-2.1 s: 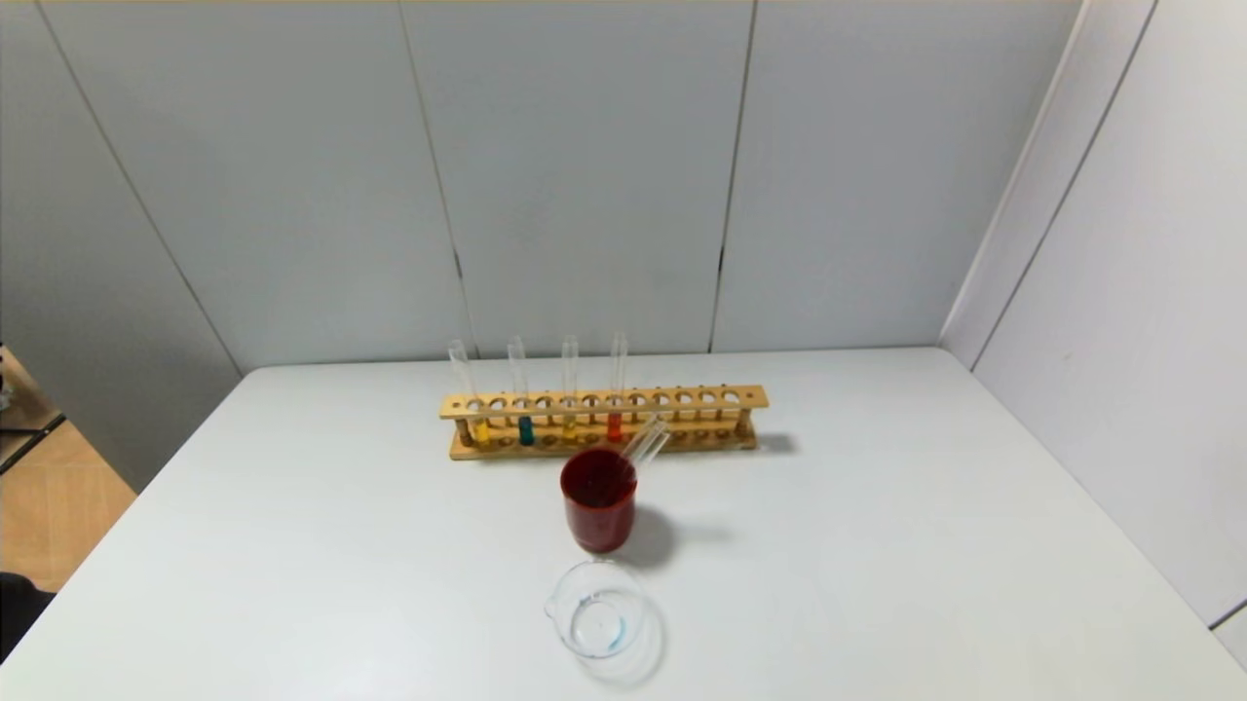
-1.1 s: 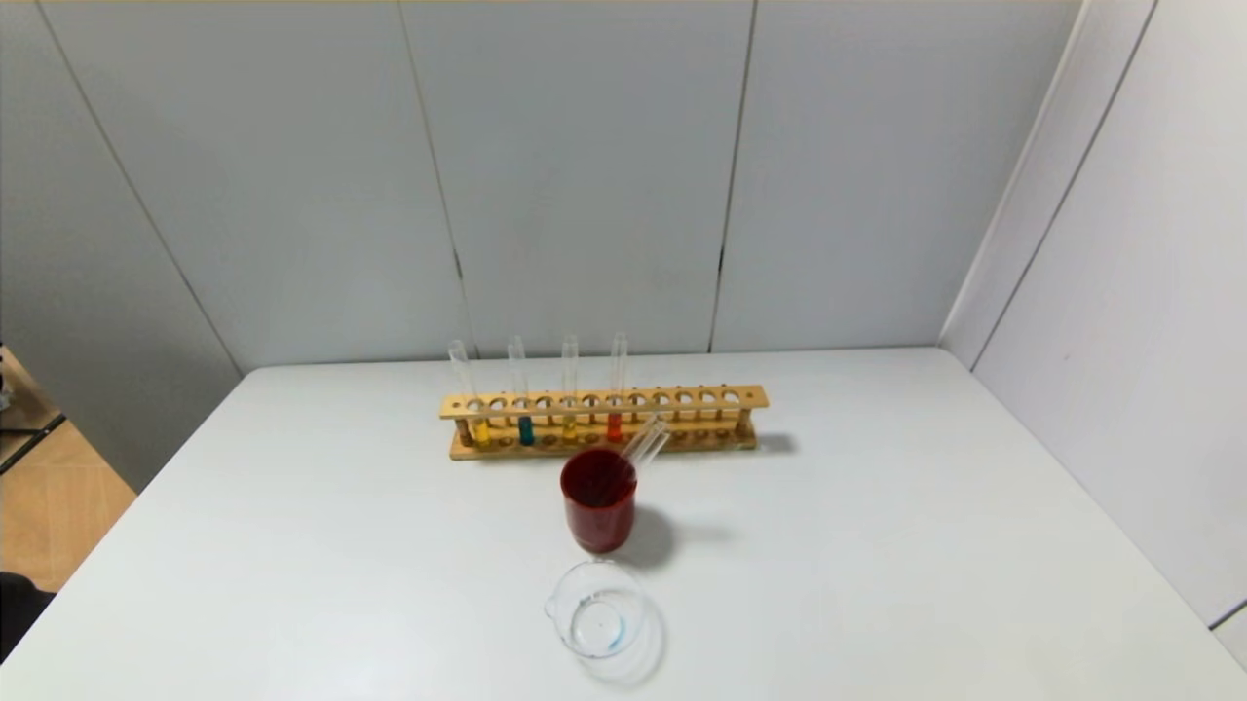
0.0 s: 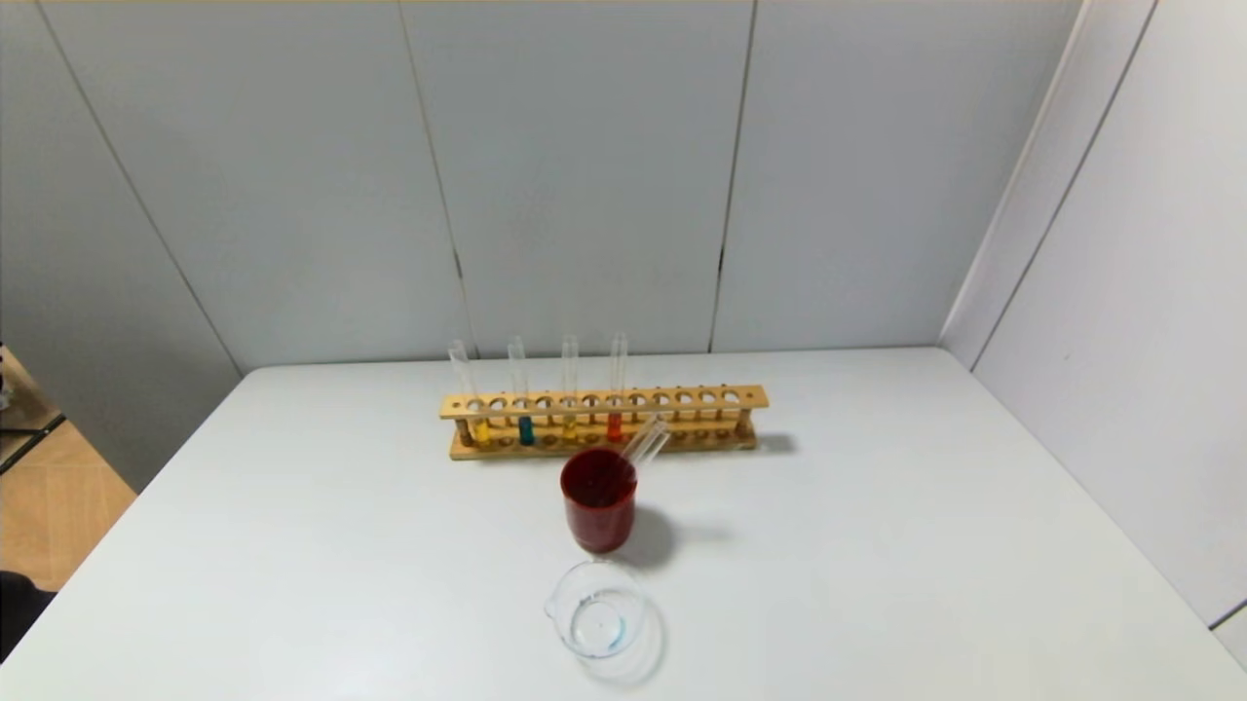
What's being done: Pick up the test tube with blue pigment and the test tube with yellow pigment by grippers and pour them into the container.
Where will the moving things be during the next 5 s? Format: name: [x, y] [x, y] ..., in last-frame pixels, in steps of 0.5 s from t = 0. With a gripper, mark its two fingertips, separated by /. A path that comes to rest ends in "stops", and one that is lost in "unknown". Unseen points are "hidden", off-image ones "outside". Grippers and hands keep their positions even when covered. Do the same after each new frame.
robot's left gripper: outside outside [118, 235]/[229, 239] [267, 293]/[353, 299] [337, 314]/[406, 326] [385, 324]/[438, 346] [416, 353]/[437, 367] [427, 377]/[429, 378] [422, 374]/[425, 376] [412, 367]/[442, 385] [424, 365]/[464, 391]

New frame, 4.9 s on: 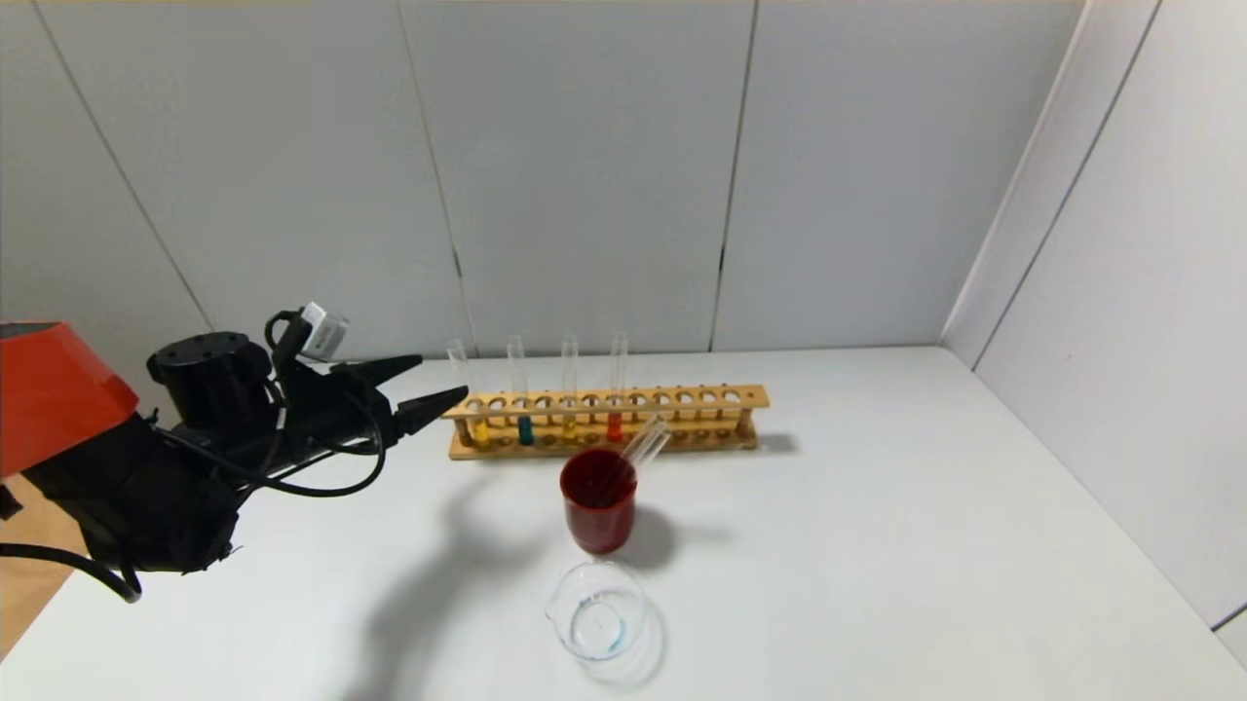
test tube with yellow pigment: [470, 391] [470, 391] [470, 391] [470, 391] [469, 391] [468, 391] [466, 383] [431, 323] [391, 256] [277, 307] [213, 446]
robot's left gripper: [421, 366]/[461, 393] [447, 362]/[485, 386] [458, 363]/[495, 386] [460, 364]/[497, 386] [467, 369]/[498, 387] [483, 374]/[490, 378] [484, 370]/[491, 374] [469, 316]/[476, 320] [418, 234]/[426, 238] [309, 259]/[318, 265] [209, 473]/[223, 485]

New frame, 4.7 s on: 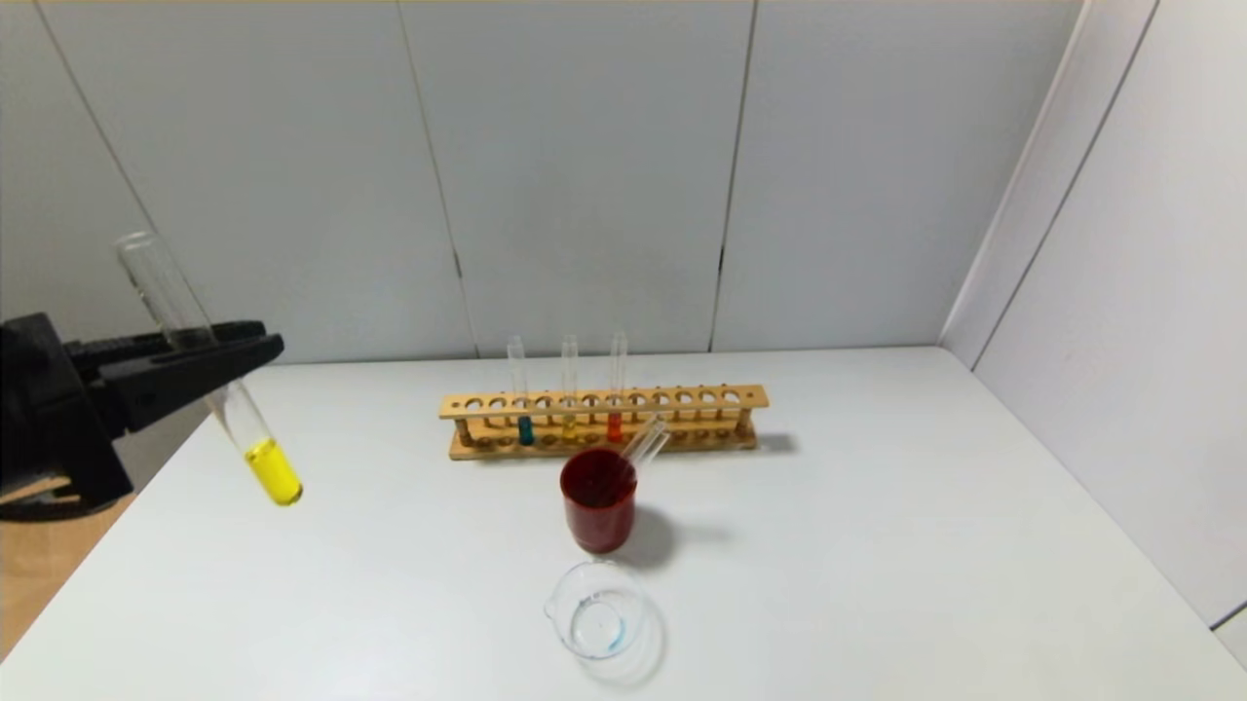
test tube with yellow pigment: [210, 370] [214, 513] [267, 565] [348, 540] [404, 538] [447, 552] [479, 554] [503, 553] [518, 551] [525, 555] [530, 570]
robot's left gripper: [255, 341]/[267, 349] [221, 517]/[235, 531] [320, 526]/[332, 542] [382, 507]/[393, 522] [449, 518]/[459, 535] [475, 552]/[482, 571] [496, 562]/[502, 581] [513, 554]/[515, 573] [513, 536]/[513, 555] [520, 547]/[519, 565] [509, 546]/[507, 564]

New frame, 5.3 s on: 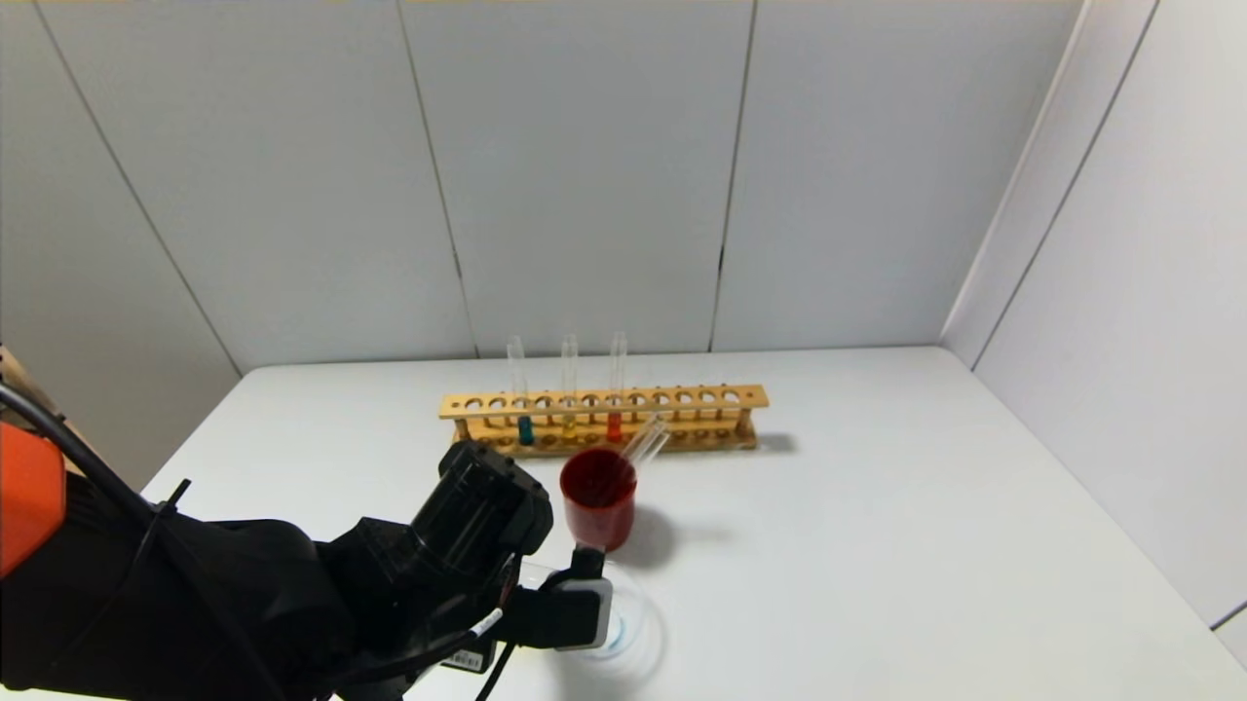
test tube with yellow pigment: [534, 574] [545, 571] [554, 572] [562, 569] [569, 567] [571, 563] [573, 560] [575, 557] [579, 551] stops
robot's left gripper: [509, 555]/[506, 574] [511, 554]/[507, 572] [511, 560]/[507, 578] [515, 562]/[510, 580] [528, 556]/[523, 574] [520, 557]/[515, 574] [522, 545]/[517, 562] [516, 546]/[510, 563] [523, 537]/[515, 553] stops

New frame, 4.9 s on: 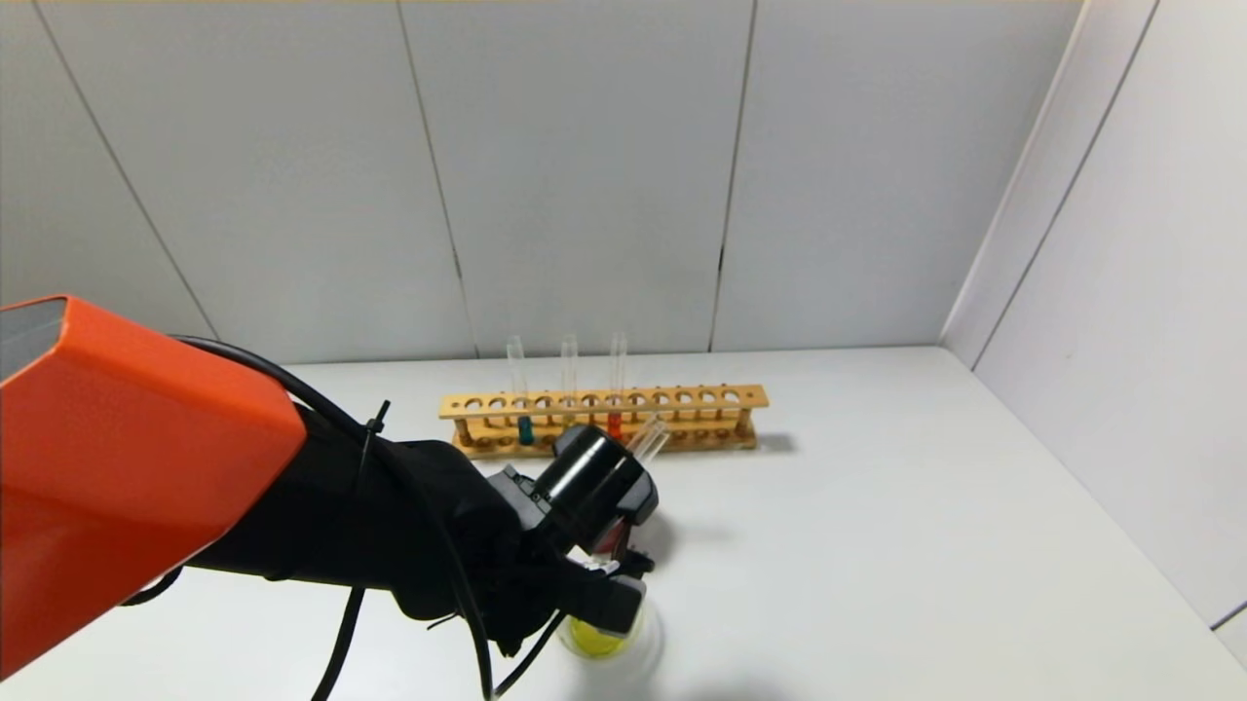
test tube with yellow pigment: [585, 547] [586, 552] [567, 512] [542, 461] [519, 411] [504, 367] [553, 383] [583, 395] [597, 414] [606, 430] [605, 440]
robot's left gripper: [525, 534]/[518, 550] [526, 538]/[518, 554] [526, 527]/[521, 545] [518, 502]/[523, 521] [529, 399]/[543, 410] [519, 342]/[535, 347] [566, 361]/[581, 366] [605, 367]/[619, 372] [621, 392]/[634, 396] [614, 408]/[627, 413] [611, 415]/[626, 421]

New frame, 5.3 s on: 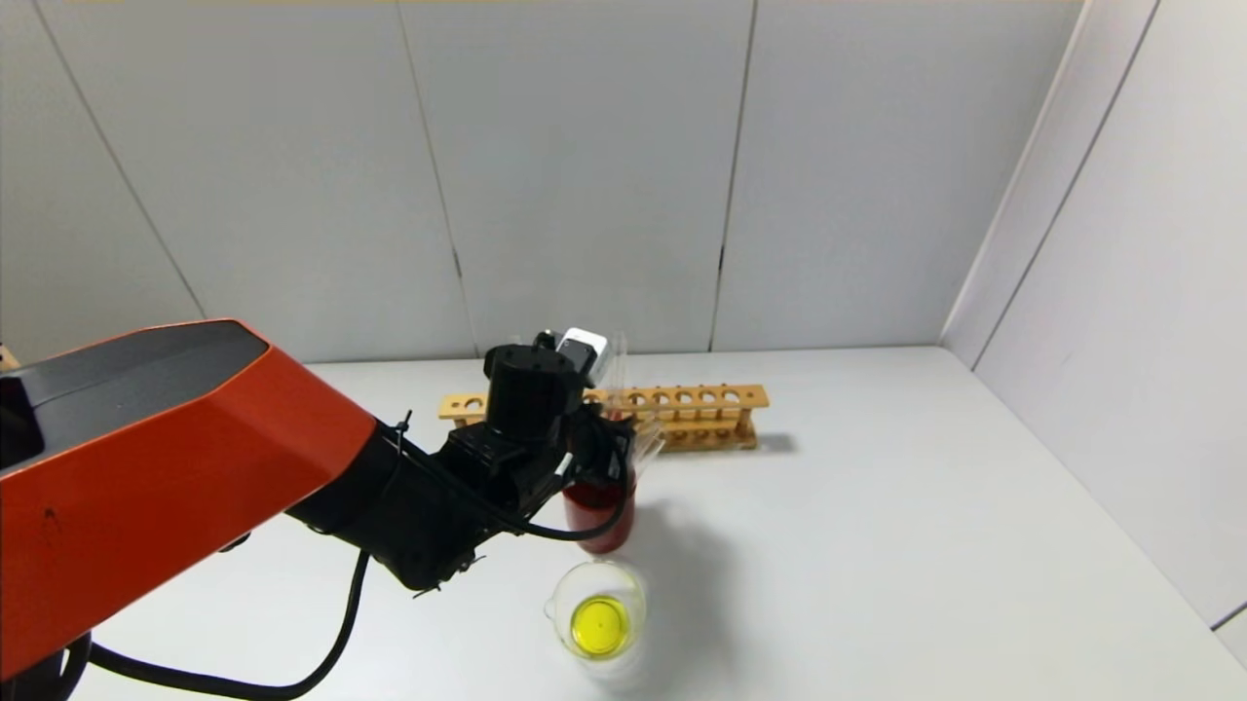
robot's left gripper: [602, 409]/[635, 422] [572, 373]/[650, 403] [496, 315]/[591, 340] [360, 333]/[478, 363] [233, 377]/[372, 402] [220, 381]/[362, 406] [280, 379]/[409, 409] [384, 361]/[484, 384] [440, 371]/[519, 393] [458, 371]/[530, 389] [469, 374]/[539, 390]

